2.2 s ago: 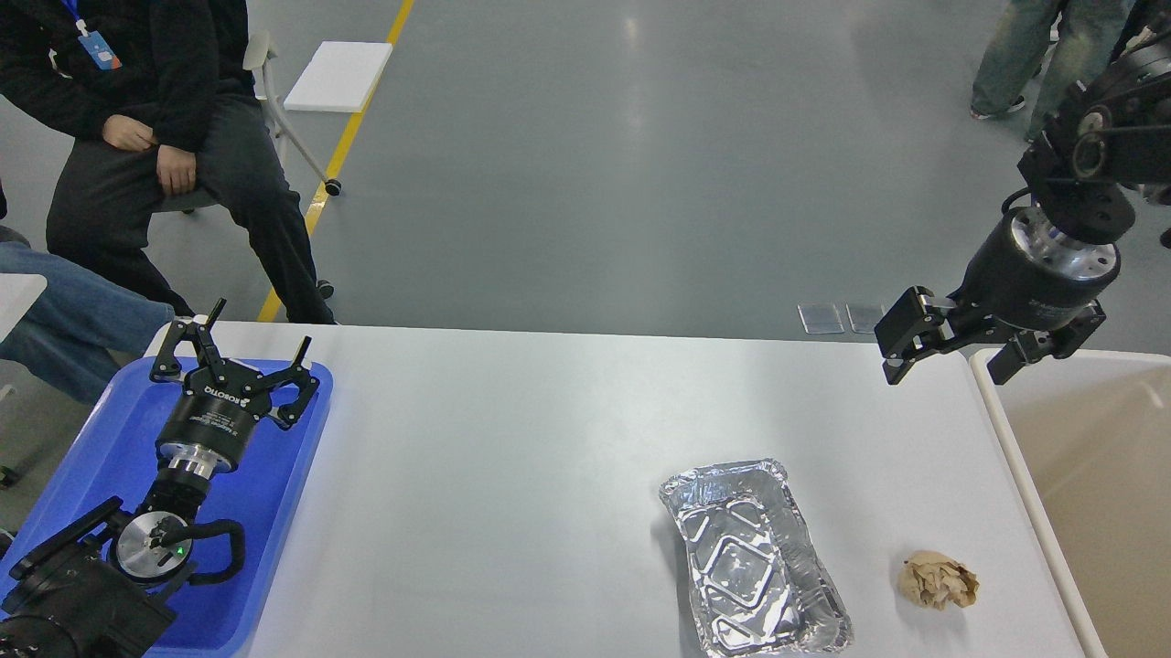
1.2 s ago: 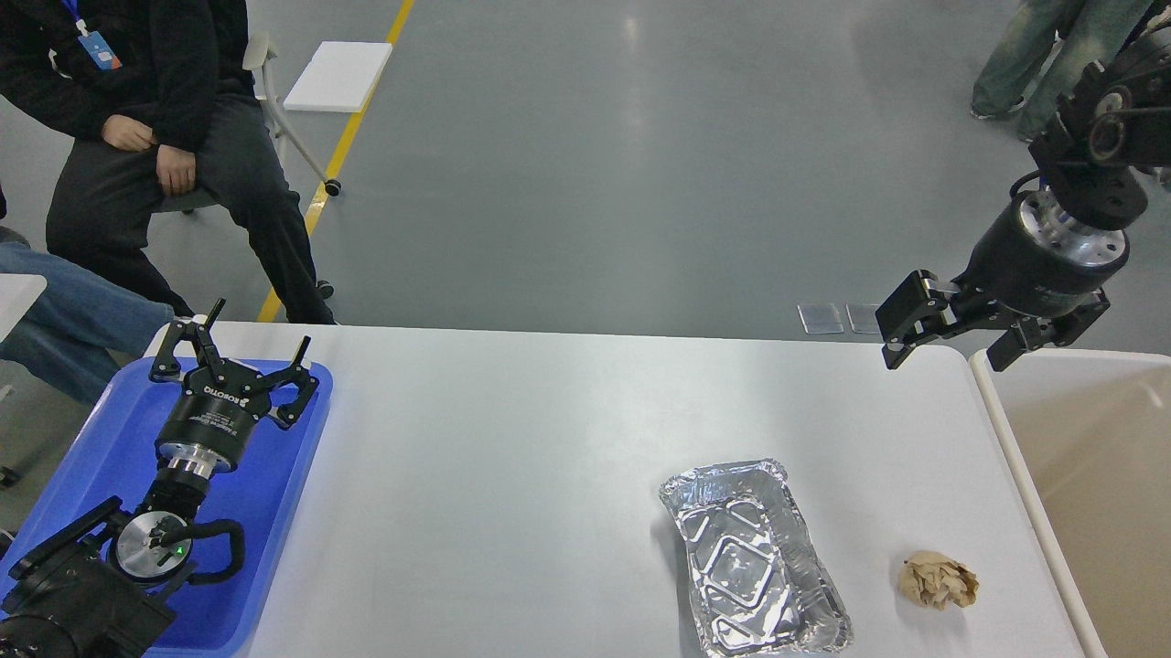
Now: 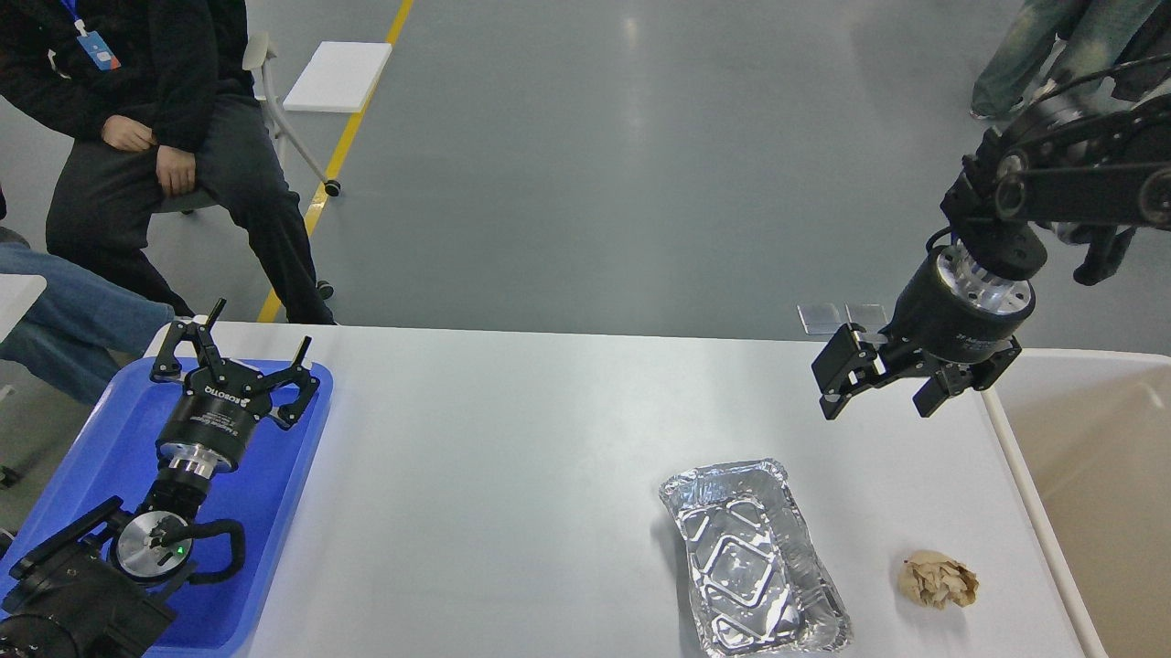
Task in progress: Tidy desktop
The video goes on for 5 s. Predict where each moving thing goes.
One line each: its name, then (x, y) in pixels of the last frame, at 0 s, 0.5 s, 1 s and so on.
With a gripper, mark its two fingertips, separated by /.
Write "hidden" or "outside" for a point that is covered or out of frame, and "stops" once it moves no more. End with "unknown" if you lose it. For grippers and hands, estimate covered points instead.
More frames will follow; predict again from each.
aluminum foil tray: (752, 559) (752, 559) (752, 559) (752, 559) (752, 559) (754, 559) (764, 556) (778, 539) (818, 467) (858, 396) (888, 341)
robot's right gripper: (812, 396)/(895, 397) (776, 450)/(850, 438) (759, 507)/(829, 497) (749, 530)/(817, 521) (756, 535)/(822, 529) (777, 536)/(805, 533) (798, 539)/(798, 539) (807, 519)/(807, 519) (848, 455)/(848, 455) (887, 367)/(887, 367) (919, 295)/(919, 295)

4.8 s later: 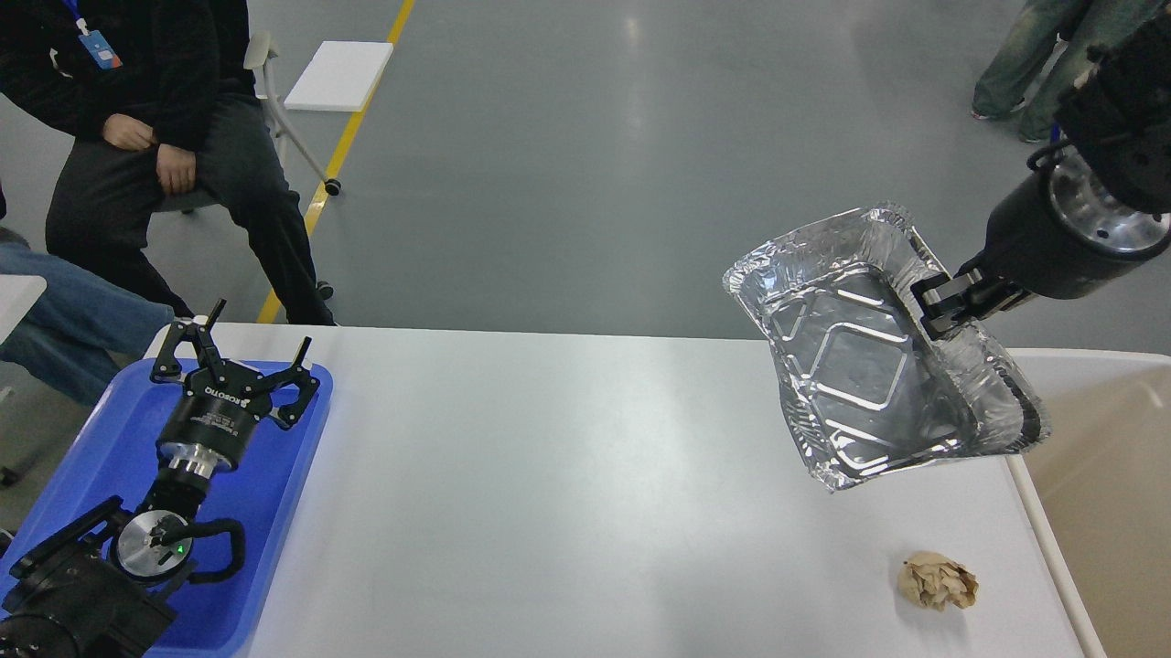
aluminum foil tray: (880, 351) (906, 330) (970, 335) (1041, 355) (1069, 382) (1114, 427) (1151, 467) (1169, 488) (1160, 508) (1101, 566) hidden
robot's right gripper: (909, 314)/(909, 314) (926, 290)/(926, 290) (1001, 307)/(1001, 307) (1096, 340)/(1096, 340) (1114, 386)/(1114, 386) outside outside outside outside outside outside

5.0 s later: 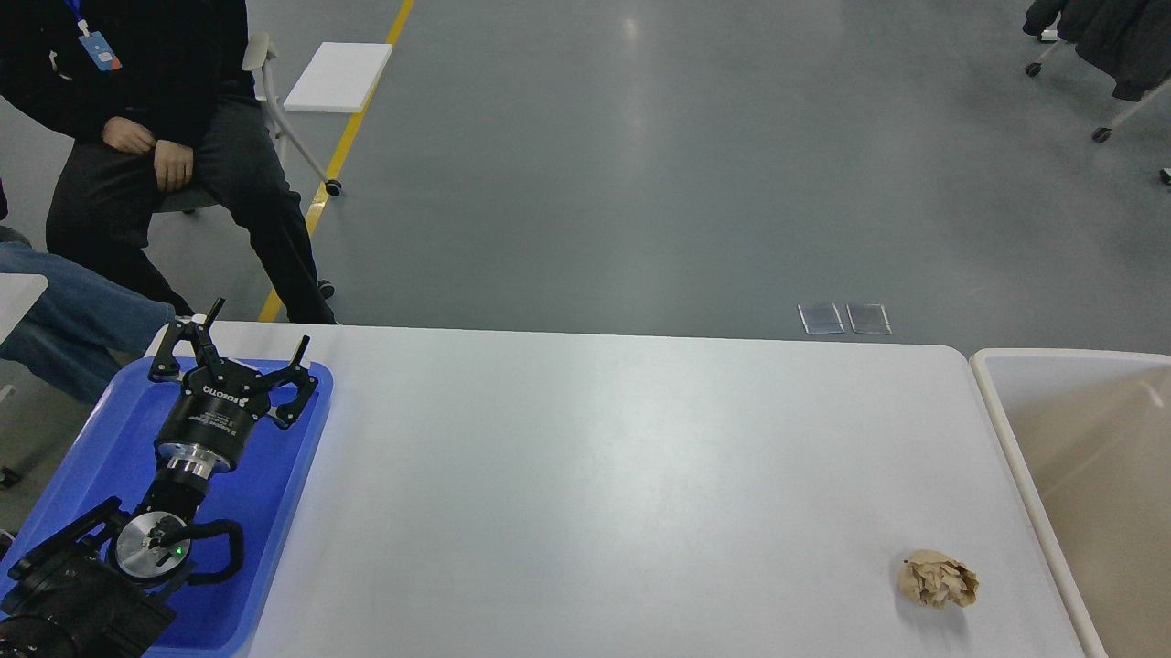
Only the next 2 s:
robot's right gripper: outside (1154, 353)/outside (1033, 315)/(1112, 349) (934, 317)/(1019, 336) (876, 331)/(970, 331)

